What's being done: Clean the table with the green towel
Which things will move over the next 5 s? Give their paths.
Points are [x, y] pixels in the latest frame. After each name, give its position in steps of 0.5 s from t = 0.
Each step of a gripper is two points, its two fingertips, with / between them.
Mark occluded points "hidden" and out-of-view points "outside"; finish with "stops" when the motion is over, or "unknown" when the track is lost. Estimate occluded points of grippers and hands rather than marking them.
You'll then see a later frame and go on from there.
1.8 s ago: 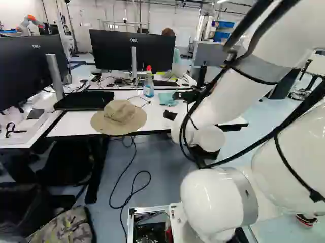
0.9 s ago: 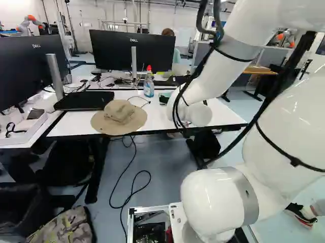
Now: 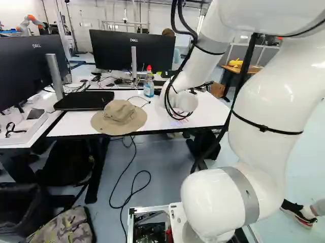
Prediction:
robot's right gripper: [157, 91]/[176, 91] [157, 88]/[175, 88] [160, 85]/[177, 86] [160, 85]/[177, 85] [160, 89]/[177, 89] [162, 92]/[179, 92] [163, 94]/[179, 95] [162, 95]/[178, 95] [163, 95]/[177, 95] [169, 95]/[171, 95] [170, 92]/[171, 92]

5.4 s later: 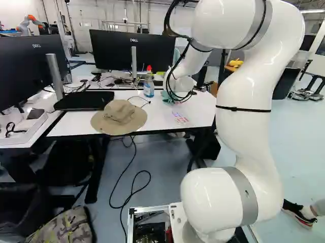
green towel: [169, 96] [169, 93] [168, 94] [169, 98] [171, 101] [173, 103] [175, 107] [176, 111] [176, 112] [176, 113] [176, 115]
robot's right gripper: [170, 89]/[171, 89] [170, 84]/[171, 84] [169, 86]/[169, 86] [170, 89]/[171, 89] [173, 92]/[174, 92] [177, 94]/[178, 94] [177, 97]/[178, 97] [176, 102]/[177, 102] [176, 104]/[177, 104] [176, 108]/[177, 108] [175, 111]/[176, 111]

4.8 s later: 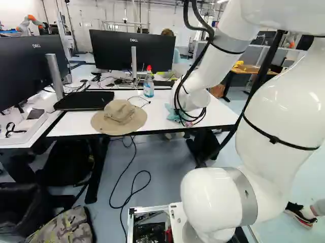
green towel: [176, 113] [177, 117] [179, 120] [182, 118] [182, 116] [180, 112] [178, 112] [177, 115] [177, 119] [181, 121] [188, 119]
robot's right gripper: [176, 110]/[177, 110] [175, 114]/[176, 114] [179, 117]/[180, 117] [187, 116]/[188, 116] [185, 112]/[186, 112] [181, 108]/[182, 108] [174, 108]/[175, 108] [169, 111]/[170, 111] [170, 115]/[171, 115] [177, 117]/[178, 117] [184, 116]/[185, 116]

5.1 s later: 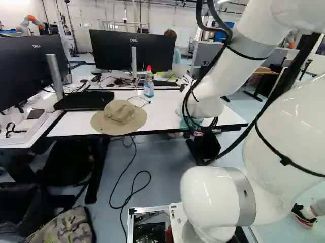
green towel: [189, 118] [187, 115] [181, 113] [175, 113] [170, 112] [164, 112] [159, 111] stops
robot's right gripper: [185, 115]/[186, 115] [182, 111]/[183, 111] [175, 109]/[176, 109] [168, 109]/[169, 109] [166, 105]/[167, 105] [162, 102]/[163, 102] [156, 102]/[156, 102] [156, 102]/[157, 102] stops

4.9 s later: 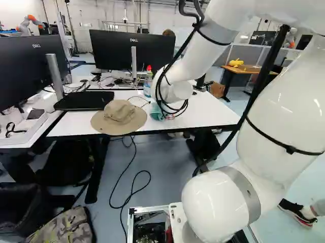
green towel: [159, 111] [159, 108] [167, 109] [169, 110] [171, 112] [172, 112] [172, 113] [174, 116] [178, 118] [184, 118] [187, 115]
robot's right gripper: [159, 102]/[159, 102] [160, 99]/[161, 99] [168, 100]/[169, 100] [173, 100]/[174, 100] [173, 104]/[174, 105] [172, 108]/[173, 108] [172, 109]/[173, 109] [173, 113]/[174, 113] [179, 115]/[180, 115] [186, 114]/[187, 115] [192, 112]/[193, 113]

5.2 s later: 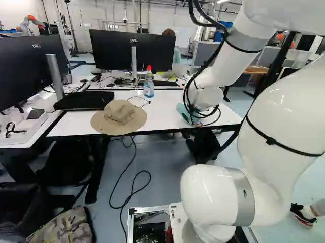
green towel: [188, 114] [186, 111] [183, 110] [180, 112] [181, 116] [183, 117] [186, 117] [186, 115] [183, 111] [178, 108] [173, 108]
robot's right gripper: [192, 111]/[193, 111] [190, 107]/[191, 107] [183, 106]/[184, 106] [179, 108]/[180, 108] [178, 112]/[179, 112] [182, 116]/[183, 116] [188, 115]/[189, 115] [189, 111]/[190, 111] [184, 107]/[185, 107] [177, 105]/[178, 105] [170, 100]/[171, 100]

